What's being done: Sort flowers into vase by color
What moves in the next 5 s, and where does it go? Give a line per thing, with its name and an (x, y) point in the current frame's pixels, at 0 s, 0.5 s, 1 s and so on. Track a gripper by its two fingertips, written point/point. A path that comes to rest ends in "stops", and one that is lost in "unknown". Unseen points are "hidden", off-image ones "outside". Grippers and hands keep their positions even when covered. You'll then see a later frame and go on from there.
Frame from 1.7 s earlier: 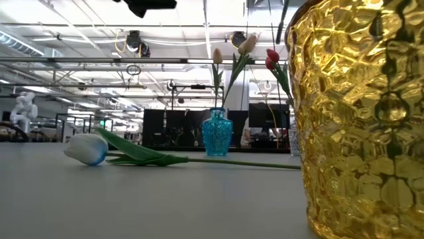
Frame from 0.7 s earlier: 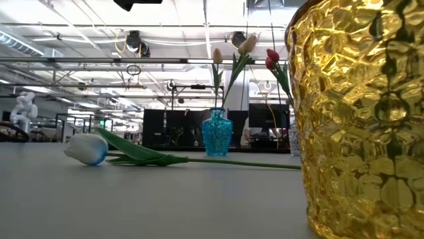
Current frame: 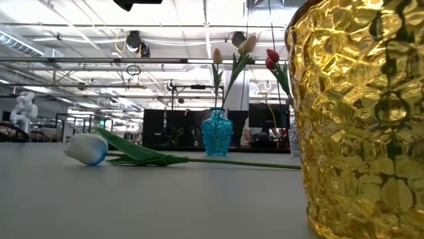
robot's left gripper: outside outside outside outside outside outside (156, 58)/(151, 56) (148, 121)/(143, 119) (148, 139)/(143, 137) (152, 149)/(147, 148) (153, 152)/(149, 151)
robot's right gripper: outside outside outside outside outside outside outside (380, 10)/(359, 27) stops

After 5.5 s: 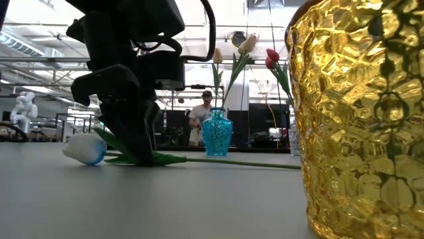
white and blue tulip: (164, 158) (166, 157) (168, 157) (185, 130) (205, 109) (221, 93) (229, 83) (230, 75) (229, 69) (231, 64) (230, 64)
robot's left gripper: (151, 170)/(147, 171) (154, 167)/(152, 168) (155, 166)/(155, 166) (184, 136)/(183, 136) (211, 116)/(211, 117) (231, 91)/(231, 91) (234, 85)/(234, 85) (233, 80)/(233, 81) (237, 71)/(236, 71) (238, 65)/(238, 65) (238, 65)/(238, 66)
robot's right gripper: (381, 9)/(358, 26) (379, 4)/(356, 23) (378, 2)/(354, 21) (336, 24)/(322, 34) (296, 44)/(290, 47) (273, 59)/(270, 58) (266, 63)/(263, 62) (269, 64)/(266, 63) (277, 68)/(273, 67) (276, 67)/(274, 67) (278, 68)/(277, 68)

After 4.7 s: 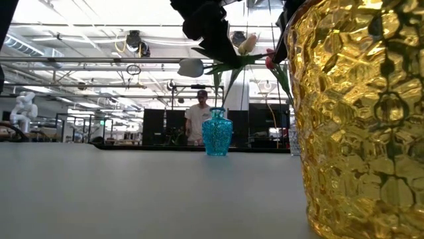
white and blue tulip: (231, 64) (230, 64) (244, 72) (260, 59) hidden hidden hidden hidden hidden (273, 17) hidden
robot's left gripper: (238, 65)/(238, 65) (238, 65)/(238, 65) (238, 62)/(238, 63) (227, 44)/(229, 47) (173, 27)/(174, 29) (128, 45)/(131, 46) (145, 36)/(149, 35) (168, 2)/outside (179, 8)/(179, 0) (181, 2)/outside (188, 5)/outside
robot's right gripper: (277, 67)/(275, 68) (278, 67)/(278, 67) (290, 73)/(290, 73) (313, 71)/(313, 71) (339, 8)/(339, 8) outside outside outside outside (241, 0)/(241, 0) outside

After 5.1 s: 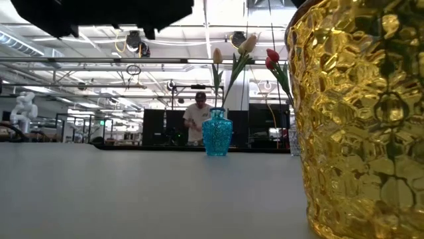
white and blue tulip: hidden hidden (277, 17) (250, 14) (240, 15) (236, 16) (234, 18) (232, 16) (225, 10) (217, 9) (228, 18)
robot's left gripper: (192, 9)/(193, 2) outside outside outside outside outside outside outside outside outside outside
robot's right gripper: outside outside outside outside outside (214, 5)/(214, 5) (212, 11)/(212, 11) (213, 10)/(213, 10) (213, 8)/(212, 13) (212, 5)/(210, 18) outside

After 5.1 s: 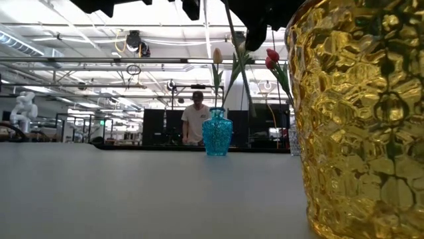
white and blue tulip: (231, 20) (234, 21) (234, 22) (240, 25) (268, 17) hidden hidden hidden hidden hidden hidden
robot's left gripper: outside outside outside outside (216, 31)/(216, 24) (204, 56)/(205, 53) stops
robot's right gripper: outside outside outside (225, 5)/(225, 5) outside outside outside outside outside outside outside

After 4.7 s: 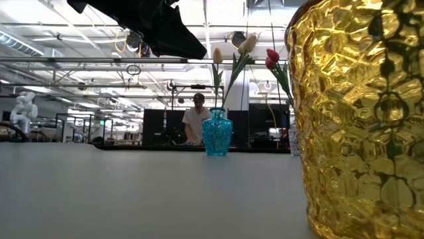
robot's left gripper: (204, 56)/(205, 52) (204, 56)/(206, 52) (204, 56)/(206, 52) (204, 56)/(206, 52) (204, 56)/(205, 53) (203, 57)/(205, 53) (203, 57)/(205, 53) (203, 57)/(205, 53) (195, 58)/(197, 57) (156, 40)/(159, 40) (113, 40)/(115, 38)

